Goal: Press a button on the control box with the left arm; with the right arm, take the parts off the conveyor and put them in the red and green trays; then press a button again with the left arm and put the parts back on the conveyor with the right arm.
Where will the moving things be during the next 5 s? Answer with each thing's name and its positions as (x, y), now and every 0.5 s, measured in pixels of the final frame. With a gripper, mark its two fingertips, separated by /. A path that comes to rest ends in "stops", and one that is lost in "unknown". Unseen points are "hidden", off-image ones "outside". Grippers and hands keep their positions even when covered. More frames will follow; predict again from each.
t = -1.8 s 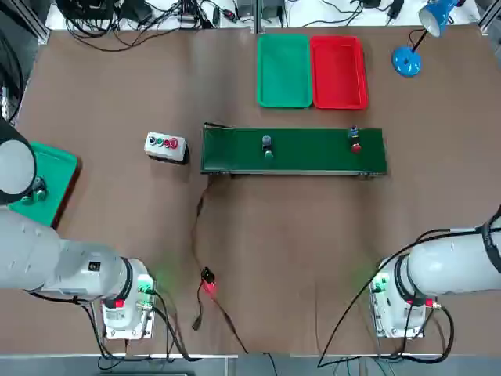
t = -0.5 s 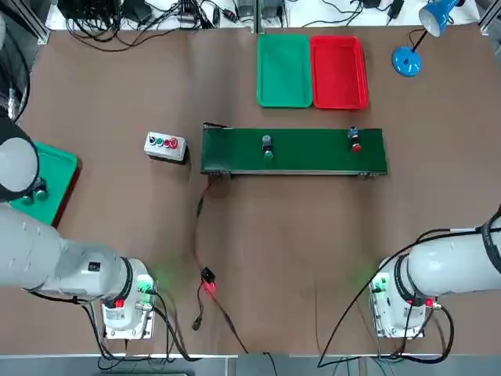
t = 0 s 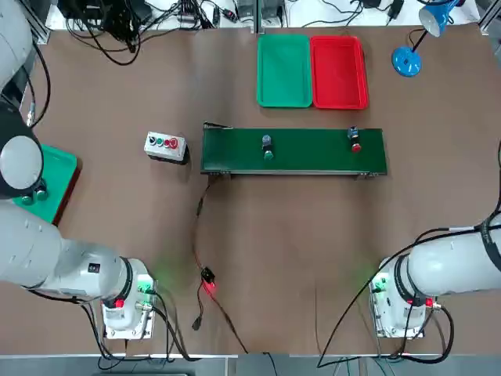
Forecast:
left gripper: (131, 52)/(134, 51) (147, 86)/(150, 85) (157, 127)/(160, 126) (160, 143)/(164, 142) (163, 143)/(166, 142) stops

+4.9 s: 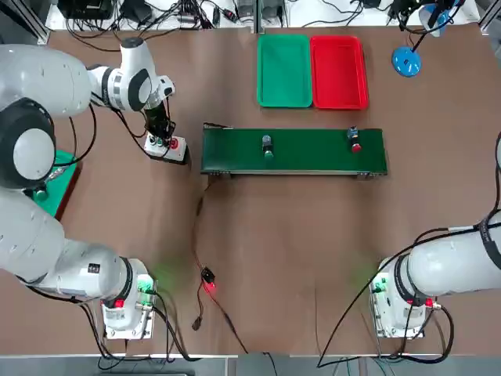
red push button: (355, 139) (355, 139) (355, 139) (355, 139) (355, 139) (355, 139) (355, 139) (355, 139) (354, 130) (353, 107) (351, 84)
right gripper: (401, 30)/(415, 27) (389, 45)/(405, 45) (376, 61)/(396, 63) (364, 76)/(387, 81) (352, 103)/(373, 107) (346, 118)/(366, 120) (346, 127)/(363, 128) (347, 134)/(361, 135) (348, 130)/(359, 129) (348, 107)/(357, 106) (347, 84)/(356, 83)

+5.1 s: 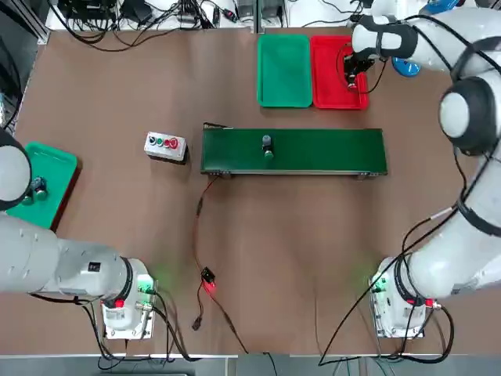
right gripper: (347, 79)/(355, 78) (349, 81)/(358, 80) (350, 83)/(359, 82) (350, 83)/(358, 82) (348, 83)/(358, 81) (344, 67)/(361, 67) (326, 60)/(347, 59) (297, 82)/(320, 81) (274, 112)/(297, 111) (259, 130)/(282, 131) (258, 143)/(277, 144)

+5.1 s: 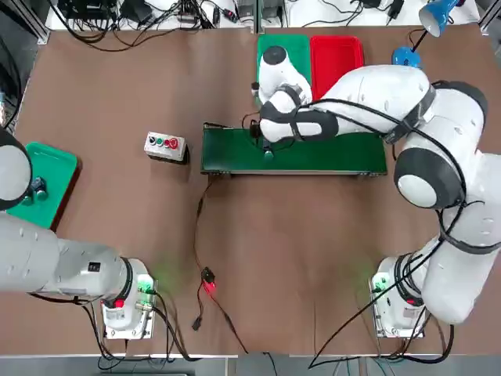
green push button: (268, 147) (268, 147) (268, 147) (270, 133) (286, 97) (296, 86) hidden hidden hidden (300, 86) (300, 86)
right gripper: (258, 145)/(277, 146) (260, 145)/(276, 146) (261, 146)/(274, 146) (265, 132)/(276, 133) (281, 96)/(292, 97) (291, 84)/(301, 85) (294, 84)/(304, 85) (295, 85)/(305, 85) (293, 84)/(308, 85) (296, 78)/(313, 80) (317, 50)/(338, 50)

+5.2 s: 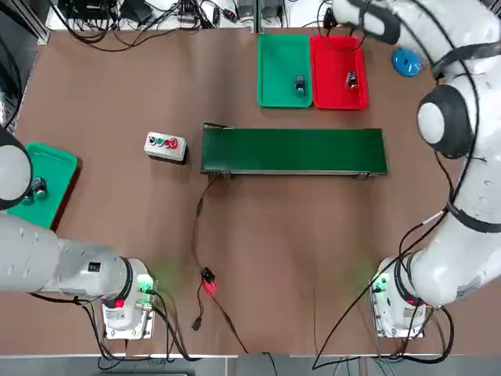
left gripper: outside outside outside outside outside outside (94, 31)/(97, 30) (118, 53)/(121, 52) (133, 94)/(136, 94) (144, 124)/(148, 123) (153, 137)/(156, 137)
right gripper: (327, 36)/(349, 36) (379, 9)/(398, 11) outside outside outside outside outside outside outside outside outside

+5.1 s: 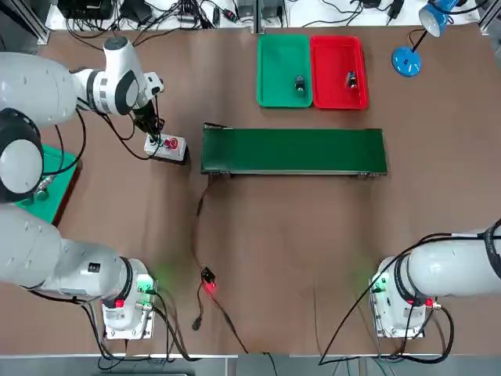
left gripper: (155, 140)/(158, 139) (156, 141)/(159, 140) (157, 141)/(161, 141) (154, 129)/(157, 128) (131, 77)/(134, 76) (107, 25)/(110, 24) outside outside outside outside outside
right gripper: outside outside outside outside outside outside outside (391, 19)/(412, 17) (368, 42)/(388, 40) (348, 63)/(368, 61) (346, 69)/(365, 67)

